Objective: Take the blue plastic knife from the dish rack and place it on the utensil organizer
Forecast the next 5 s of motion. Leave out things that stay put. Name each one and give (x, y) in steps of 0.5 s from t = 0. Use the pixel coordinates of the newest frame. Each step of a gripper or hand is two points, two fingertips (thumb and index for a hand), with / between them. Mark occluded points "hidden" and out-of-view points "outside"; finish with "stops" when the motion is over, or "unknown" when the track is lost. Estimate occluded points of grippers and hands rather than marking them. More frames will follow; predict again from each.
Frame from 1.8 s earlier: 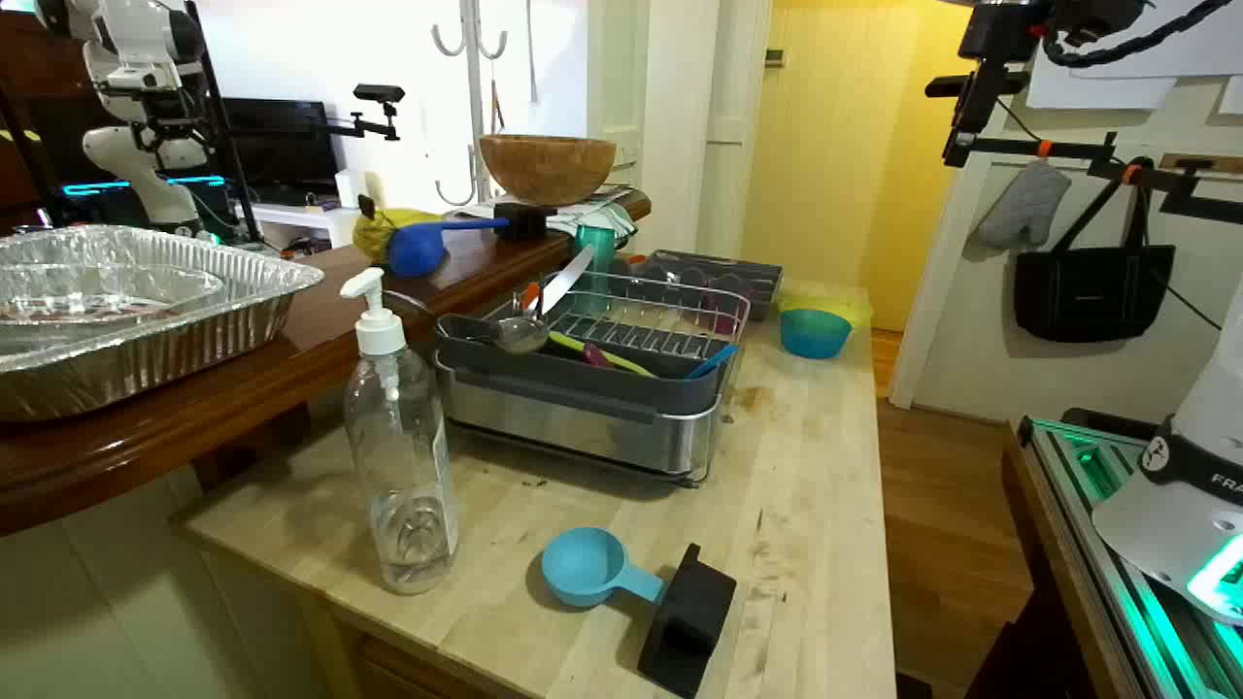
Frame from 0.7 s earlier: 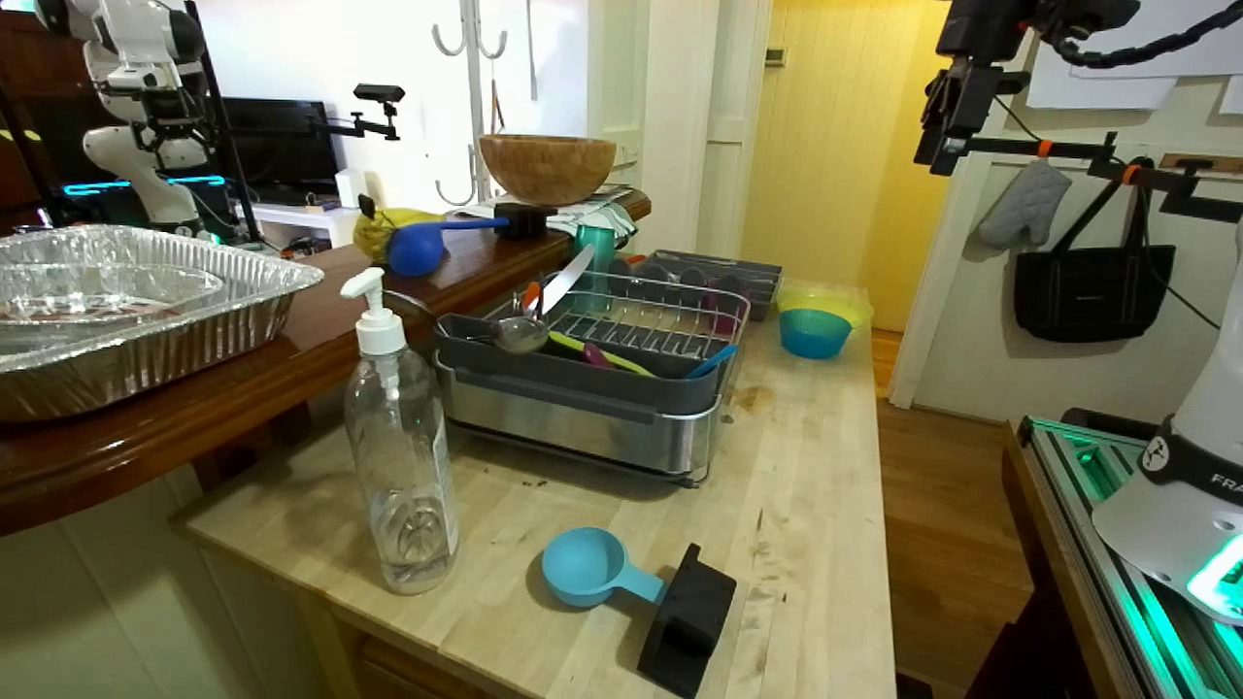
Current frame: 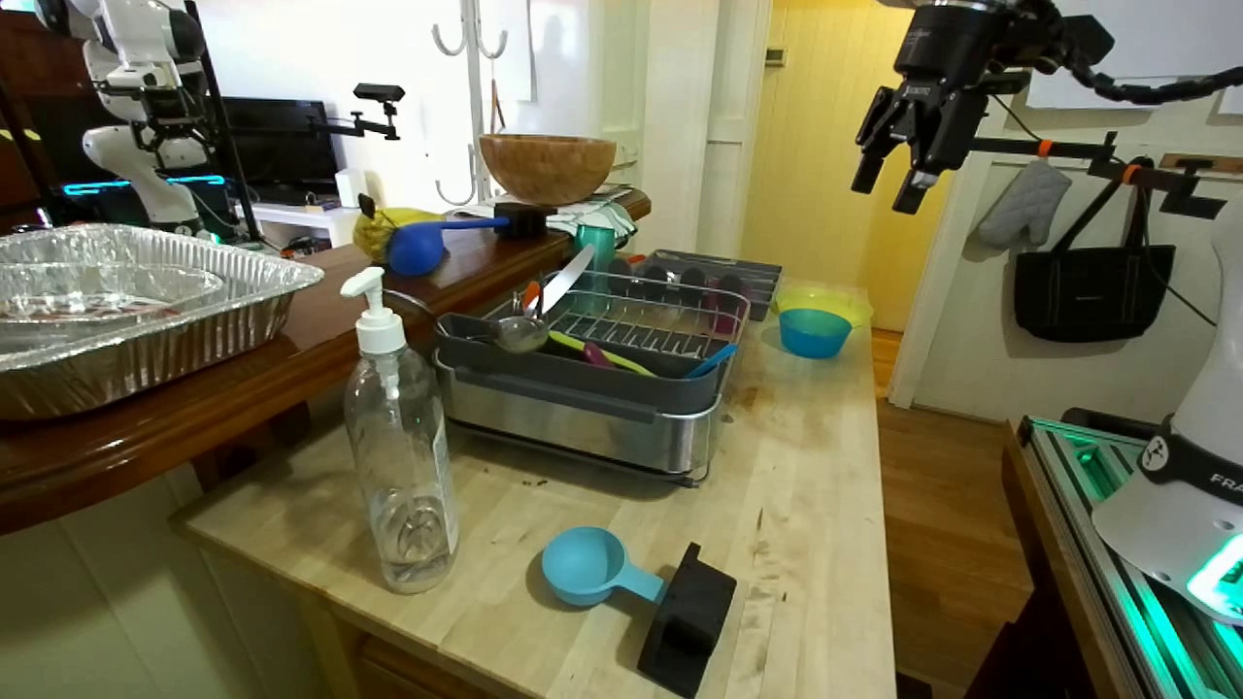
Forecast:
gripper: (860, 193)/(901, 213) (861, 194)/(899, 214) (860, 214)/(876, 240) (837, 252)/(830, 275) (808, 276)/(783, 289) (784, 306)/(750, 318) (761, 323)/(721, 332) (750, 334)/(712, 344) (746, 334)/(703, 341) (737, 352)/(704, 357) (723, 358)/(710, 360)

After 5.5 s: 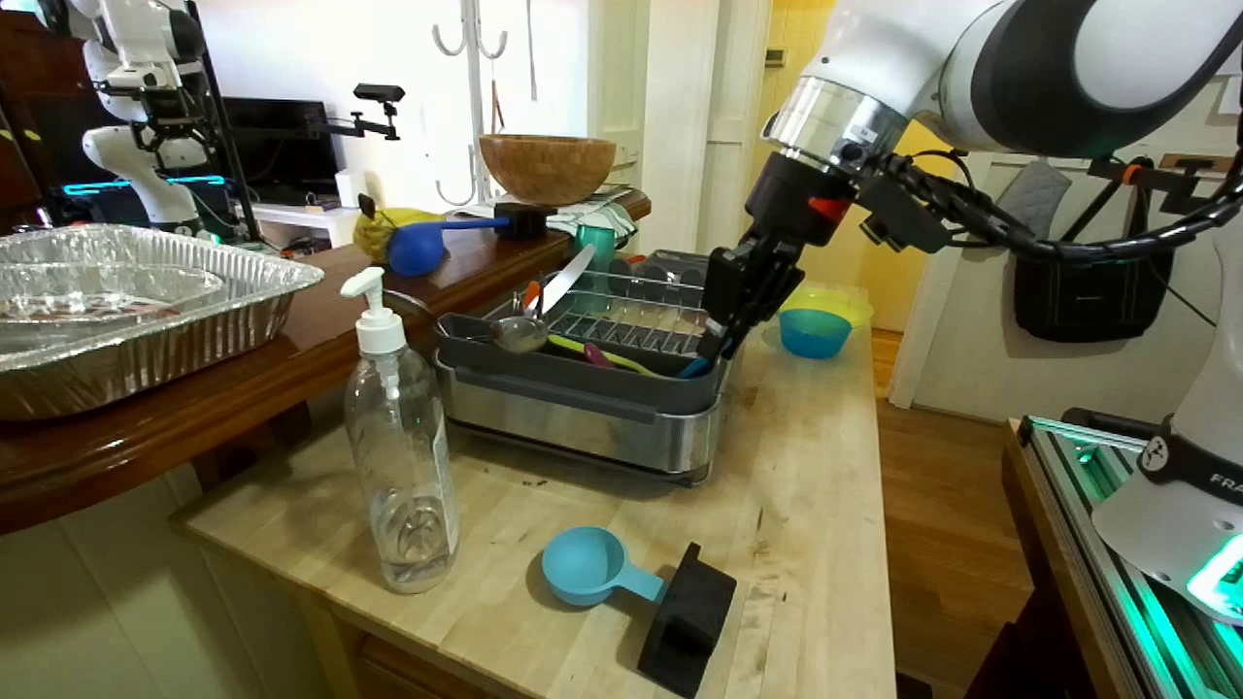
blue plastic knife: (674, 382) (669, 372) (662, 359) (671, 330) (687, 289) (717, 239) (750, 205) (780, 186) (797, 183) stops
gripper: (721, 354)/(708, 356) (712, 339)/(702, 341) (715, 313)/(709, 315) (724, 293)/(720, 296) (740, 242)/(738, 242) (775, 190)/(775, 186) (810, 155)/(810, 149) (836, 146)/(833, 142) (848, 147)/(843, 144) (848, 156)/(842, 154) (843, 159)/(837, 157)

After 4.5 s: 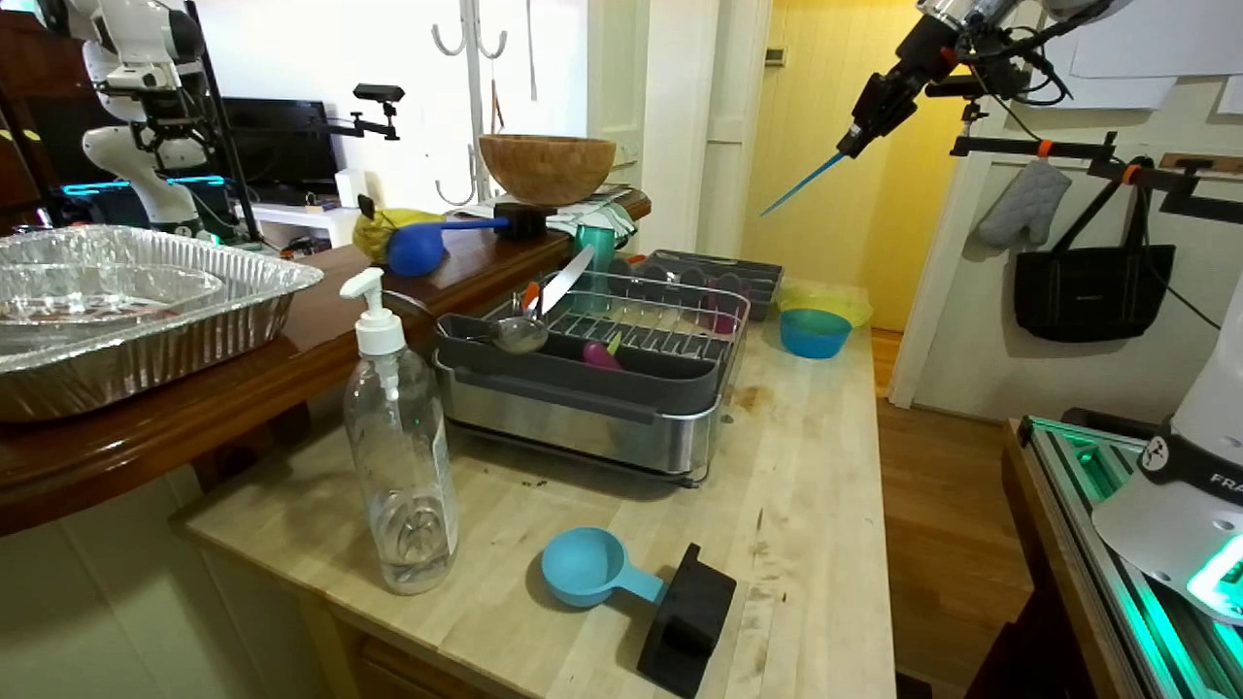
blue plastic knife: (806, 181) (802, 184) (802, 184) (793, 191) (780, 207) (774, 218) (766, 229) (752, 239) (736, 241) (720, 243) (710, 247)
checkered calibration board: hidden (130, 167) (181, 171) stops
human hand: outside (60, 124)/(97, 132) (140, 142)/(155, 165) (142, 140)/(161, 163) (142, 139)/(161, 161) (130, 135)/(159, 147) (103, 120)/(137, 129) (58, 91)/(87, 111) outside outside outside
gripper: (848, 156)/(842, 154) (843, 159)/(837, 157) (843, 158)/(836, 156) (828, 172)/(820, 170) (811, 187)/(803, 185) (804, 193)/(797, 192) (798, 211)/(792, 210) (780, 225)/(774, 225) (761, 226)/(755, 226) (744, 232)/(738, 231) (732, 237)/(726, 236)

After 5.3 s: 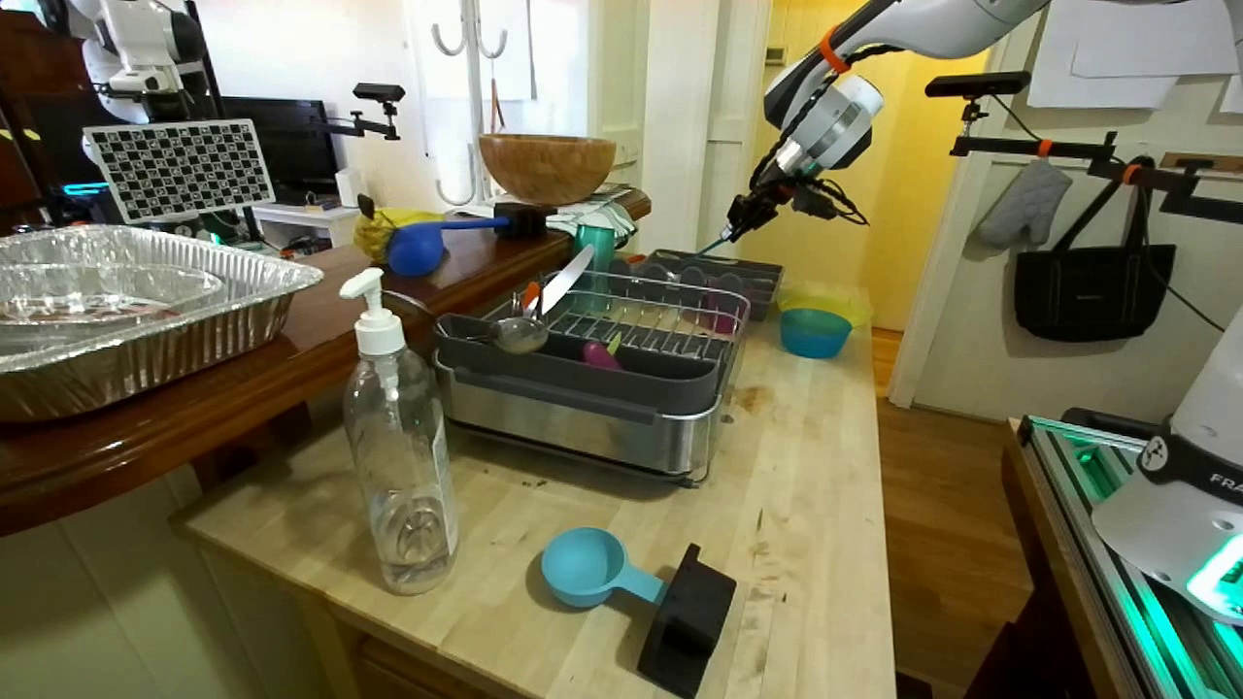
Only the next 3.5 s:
gripper: (730, 241)/(724, 240) (728, 245)/(721, 244) (730, 247)/(718, 245) (739, 240)/(717, 237) (745, 218)/(722, 215) (769, 192)/(745, 195) (795, 173)/(769, 181) (817, 169)/(791, 176)

